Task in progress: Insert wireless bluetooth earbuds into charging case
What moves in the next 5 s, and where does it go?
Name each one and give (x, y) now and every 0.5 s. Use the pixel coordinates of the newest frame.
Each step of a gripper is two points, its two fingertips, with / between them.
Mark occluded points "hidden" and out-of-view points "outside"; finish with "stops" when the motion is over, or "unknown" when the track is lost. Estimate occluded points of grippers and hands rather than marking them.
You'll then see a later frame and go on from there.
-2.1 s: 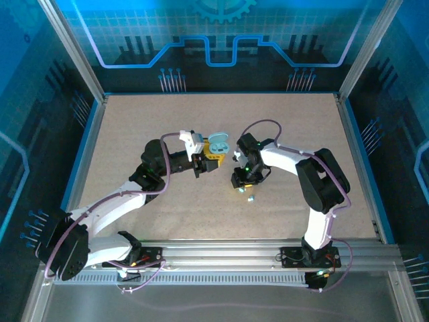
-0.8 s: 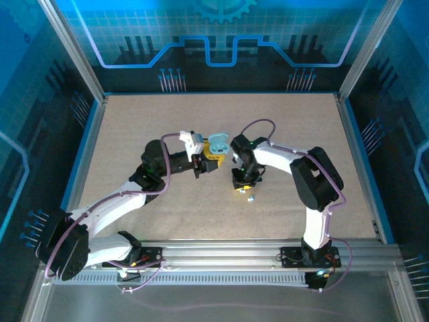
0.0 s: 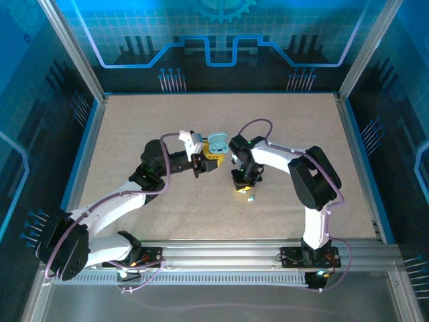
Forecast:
light blue charging case: (218, 144) (211, 140) (213, 142) (215, 145) (218, 148) (222, 151) stops
light blue earbud: (242, 191) (235, 173) (234, 167) (233, 160) (233, 156) (232, 153) (232, 152) stops
robot's left gripper: (221, 144)/(224, 153) (214, 141)/(218, 149) (210, 138)/(214, 145) (213, 141)/(218, 150) (221, 149)/(225, 158) (224, 152)/(227, 161) stops
robot's right gripper: (238, 189)/(241, 188) (232, 169)/(235, 170) (227, 161)/(228, 163) (229, 154)/(230, 156) (231, 149)/(232, 151) (231, 147)/(232, 149) (230, 146)/(232, 147) (229, 146)/(230, 148) (228, 147)/(229, 148) (227, 147)/(230, 148) (228, 146)/(233, 149)

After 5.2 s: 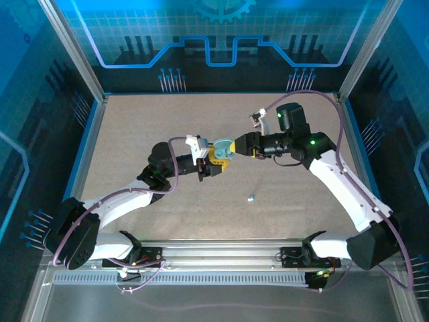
light blue earbud: (229, 152) (228, 153) (228, 153) (227, 152) (227, 151) (226, 150) (225, 150) (225, 149) (223, 149) stops
light blue earbud: (251, 198) (251, 198) (251, 198) (251, 198) (251, 198) (251, 198) (251, 198) (249, 198) (245, 198) (242, 198) (239, 198)
robot's left gripper: (227, 150)/(230, 159) (227, 151)/(230, 160) (227, 151)/(230, 160) (227, 151)/(229, 160) (226, 150)/(229, 159) (224, 147)/(227, 156) (223, 147)/(227, 156) (223, 147)/(227, 156) (223, 147)/(227, 156) (222, 146)/(226, 155) (218, 145)/(222, 154)
robot's right gripper: (230, 147)/(236, 149) (233, 147)/(235, 148) (229, 145)/(231, 146) (226, 147)/(228, 148) (243, 144)/(248, 145) (257, 191)/(264, 195) (248, 195)/(256, 199) (245, 192)/(252, 196) (238, 191)/(245, 194) (234, 187)/(241, 189) (235, 193)/(241, 193)

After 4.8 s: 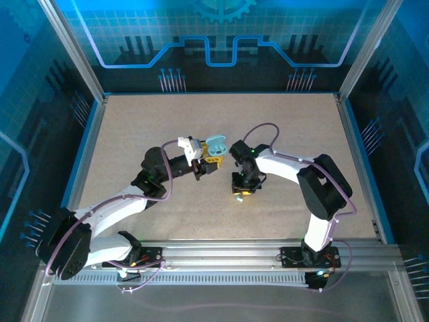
light blue charging case: (217, 146) (215, 146) (215, 145) (216, 146) (220, 149) (224, 151) (228, 153) (232, 154) stops
light blue earbud: (221, 148) (220, 148) (219, 148) (221, 149) (225, 151) (228, 154) hidden hidden hidden hidden hidden
light blue earbud: (239, 198) (239, 198) (240, 198) (240, 193) (239, 178) (237, 163) (234, 158) (231, 158) stops
robot's left gripper: (219, 146)/(223, 155) (218, 146)/(222, 154) (217, 145)/(222, 154) (217, 145)/(222, 154) (219, 146)/(223, 155) (223, 149)/(228, 157) (234, 153)/(239, 162) stops
robot's right gripper: (235, 192)/(241, 192) (234, 194)/(240, 194) (235, 196)/(240, 196) (235, 192)/(239, 192) (238, 161)/(241, 162) (236, 153)/(236, 154) (232, 152)/(233, 154) (230, 151)/(232, 152) (227, 151)/(230, 152) stops

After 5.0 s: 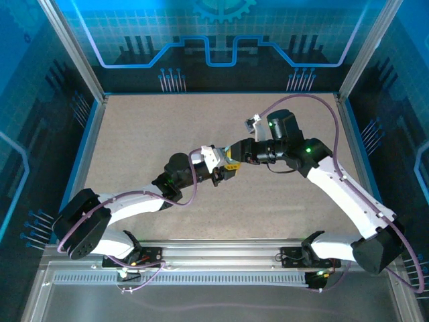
light blue charging case: (233, 155) (233, 154) (234, 152) (236, 155) (238, 157) (239, 158) (237, 156) (236, 153) (235, 153) (236, 154) (245, 157)
robot's left gripper: (236, 153)/(241, 162) (236, 152)/(241, 161) (236, 152)/(241, 161) (238, 155)/(242, 164) (241, 157)/(244, 167) (241, 156)/(245, 166) (241, 155)/(244, 164) (239, 148)/(242, 158) (239, 150)/(242, 159) (237, 148)/(242, 161) (227, 143)/(237, 161)
robot's right gripper: (227, 152)/(232, 153) (229, 151)/(235, 152) (238, 147)/(244, 147) (265, 135)/(274, 139) (257, 130)/(265, 137) (239, 141)/(249, 146) (240, 147)/(249, 151) (243, 150)/(248, 155) (236, 151)/(239, 155) (237, 151)/(238, 153) (252, 147)/(254, 149)

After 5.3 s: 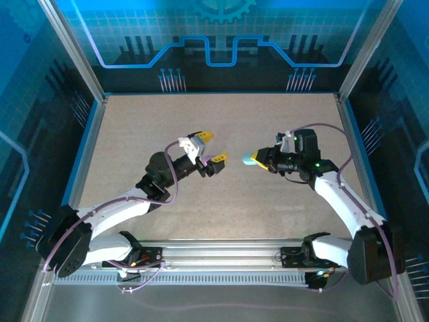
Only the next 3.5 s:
light blue charging case: (250, 158) (235, 168) (229, 170) stops
robot's left gripper: (213, 135)/(227, 152) (202, 132)/(220, 146) (198, 130)/(217, 145) (198, 131)/(216, 145) (192, 131)/(213, 144) (153, 134)/(178, 137) (134, 146)/(158, 145) (135, 152)/(158, 151)
robot's right gripper: (253, 156)/(255, 158) (237, 172)/(240, 174) (228, 165)/(231, 168) (228, 164)/(236, 169) (245, 148)/(257, 151) (288, 158)/(308, 159) (275, 152)/(293, 149) (275, 152)/(297, 148)

